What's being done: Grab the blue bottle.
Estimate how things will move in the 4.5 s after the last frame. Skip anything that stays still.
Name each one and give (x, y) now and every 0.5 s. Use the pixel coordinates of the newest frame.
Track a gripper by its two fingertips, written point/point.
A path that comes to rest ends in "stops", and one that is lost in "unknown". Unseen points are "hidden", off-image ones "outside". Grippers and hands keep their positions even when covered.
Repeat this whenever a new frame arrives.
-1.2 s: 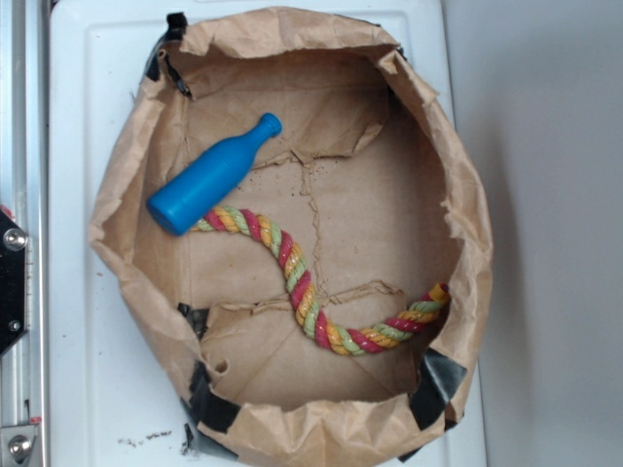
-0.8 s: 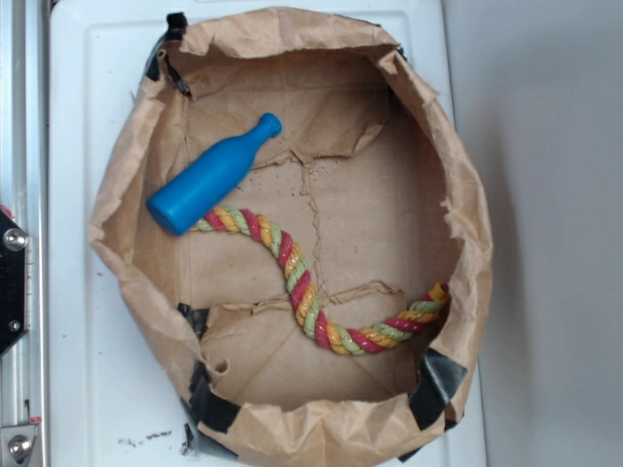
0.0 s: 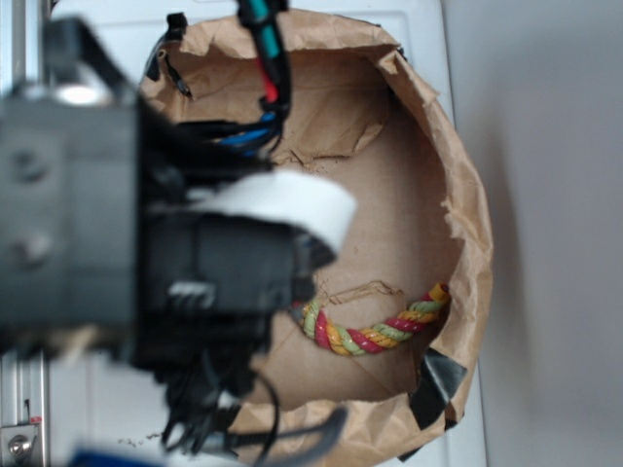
blue bottle: (210, 178) (210, 178) (210, 178) (210, 178) (210, 178) (213, 176) (213, 174) (212, 174) (207, 177) (223, 199)
black robot gripper: (165, 243)/(202, 372) (240, 173)/(278, 289) (226, 160)/(264, 264) (212, 147)/(250, 239) (198, 134)/(237, 214) (204, 146)/(234, 201) (205, 149)/(232, 195) (205, 150)/(230, 193) (201, 149)/(229, 198) (218, 169)/(246, 224)

